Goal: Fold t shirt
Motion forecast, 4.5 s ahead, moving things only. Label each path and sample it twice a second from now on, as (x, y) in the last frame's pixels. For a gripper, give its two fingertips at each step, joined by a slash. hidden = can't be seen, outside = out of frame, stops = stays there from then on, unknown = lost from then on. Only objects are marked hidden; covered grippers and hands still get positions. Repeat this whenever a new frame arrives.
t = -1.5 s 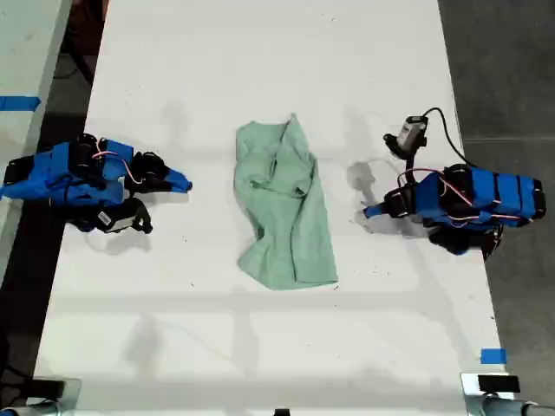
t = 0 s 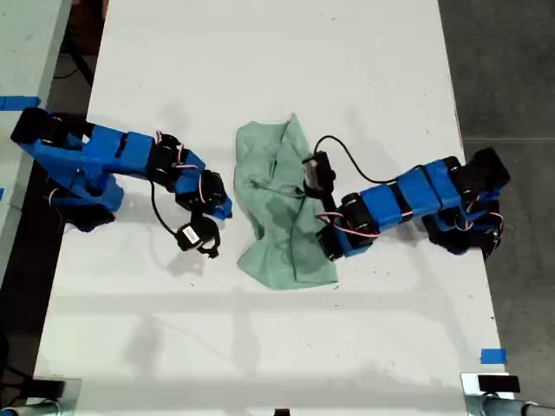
green t-shirt: (284, 205) (284, 205) (284, 205) (284, 205) (284, 205) (283, 202) (281, 196) (279, 191) (279, 178) (279, 165)
robot's left gripper: (228, 216)/(229, 216) (266, 245)/(278, 245) (254, 249)/(266, 249) (238, 257)/(252, 257) (256, 257)/(269, 257) (266, 257)/(277, 256) (266, 258)/(268, 258) (278, 244)/(279, 244) (271, 163)/(272, 163) (252, 136)/(258, 134)
robot's right gripper: (334, 252)/(334, 252) (332, 256)/(332, 256) (334, 260)/(334, 260) (334, 261)/(331, 263) (335, 264)/(325, 268) (337, 264)/(319, 271) (336, 262)/(334, 263) (303, 246)/(302, 246) (285, 167)/(284, 167) (299, 131)/(297, 131)

